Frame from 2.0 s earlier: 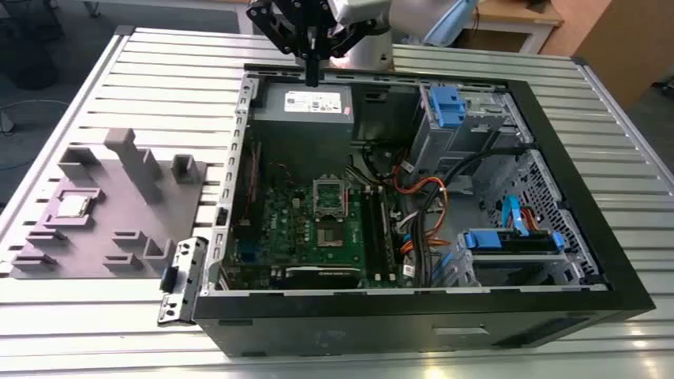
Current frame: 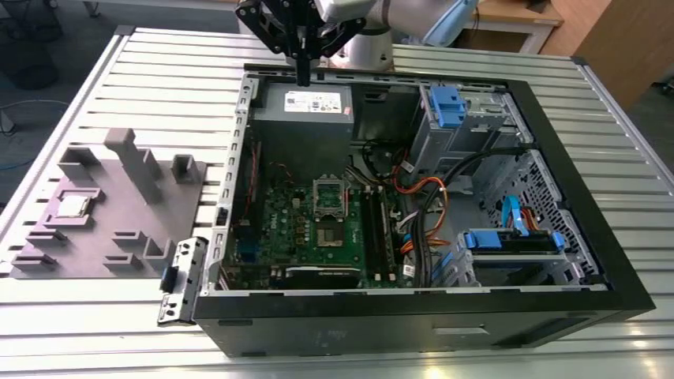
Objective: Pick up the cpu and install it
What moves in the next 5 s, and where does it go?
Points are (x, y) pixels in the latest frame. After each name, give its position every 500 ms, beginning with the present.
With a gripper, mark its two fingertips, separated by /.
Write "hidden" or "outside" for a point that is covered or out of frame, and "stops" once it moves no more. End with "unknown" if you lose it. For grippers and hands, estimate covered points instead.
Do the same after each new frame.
gripper: (306, 87)/(306, 87) (302, 87)/(302, 87) (300, 86)/(299, 86) (299, 87)/(299, 86) (298, 86)/(297, 86) (297, 86)/(297, 86) (296, 86)/(295, 86) (293, 86)/(292, 86) (287, 86)/(287, 86) (280, 86)/(280, 86) (273, 86)/(272, 86)

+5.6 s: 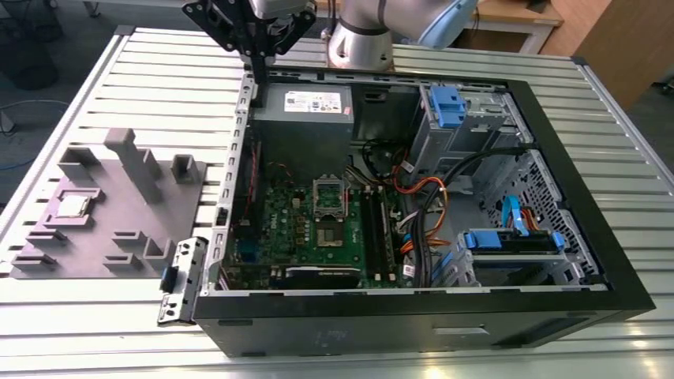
gripper: (265, 86)/(264, 86) (264, 86)/(264, 86) (264, 86)/(263, 86) (262, 86)/(262, 86) (257, 86)/(256, 86) (249, 85)/(248, 85) (240, 85)/(239, 85) (229, 85)/(229, 85) (220, 85)/(219, 85) (210, 85)/(210, 85) (201, 84)/(201, 84)

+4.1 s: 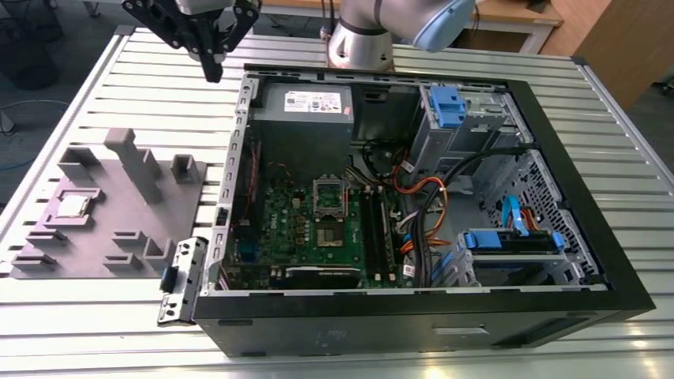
gripper: (218, 85)/(217, 85) (209, 85)/(208, 84) (200, 84)/(199, 84) (192, 84)/(192, 84) (191, 84)/(191, 84) (190, 84)/(189, 84) (187, 84)/(186, 84) (182, 84)/(182, 84) (178, 84)/(177, 84) (172, 84)/(172, 84) (166, 84)/(165, 84)

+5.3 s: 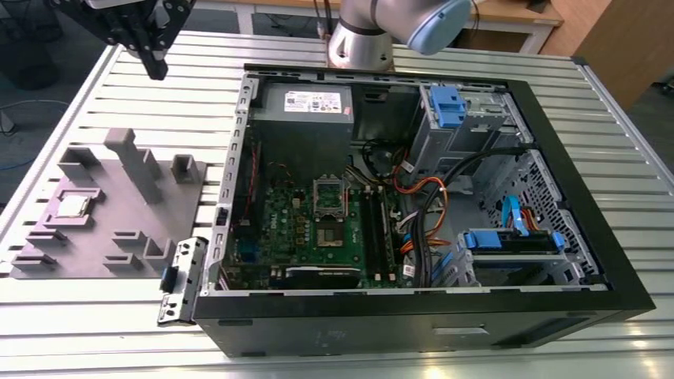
gripper: (162, 84)/(161, 83) (158, 83)/(158, 83) (158, 83)/(157, 83) (158, 83)/(157, 83) (153, 83)/(152, 83) (145, 84)/(144, 84) (134, 85)/(134, 85) (128, 86)/(128, 86) stops

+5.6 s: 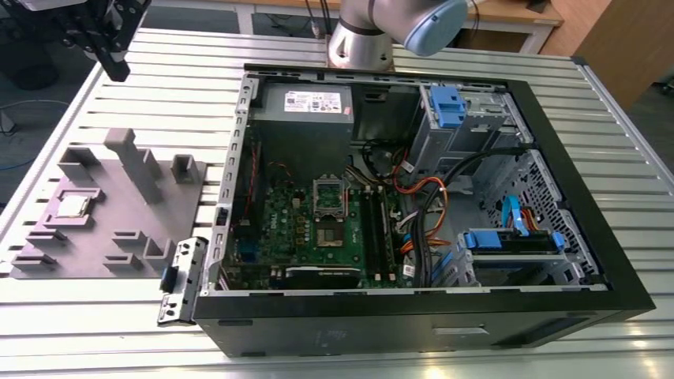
gripper: (124, 86)/(123, 86) (123, 86)/(123, 86) (123, 86)/(122, 86) (122, 87)/(122, 87) (120, 89)/(119, 89) (112, 91)/(111, 91) (104, 95)/(104, 95) (96, 99)/(95, 99) (86, 105)/(85, 105) (83, 112)/(82, 112) (82, 117)/(82, 117)

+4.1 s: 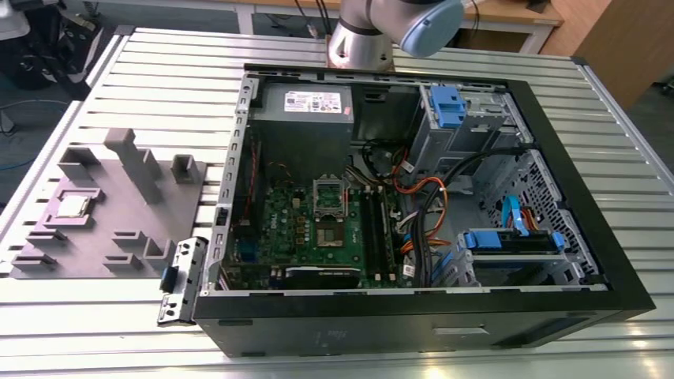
gripper: (85, 106)/(84, 106) (82, 113)/(82, 113) (82, 118)/(82, 118) (81, 122)/(81, 122) (80, 128)/(80, 128) (80, 133)/(80, 133) (79, 136)/(79, 136) (79, 136)/(78, 136) (70, 139)/(69, 139) (67, 145)/(66, 145) (62, 153)/(62, 153)

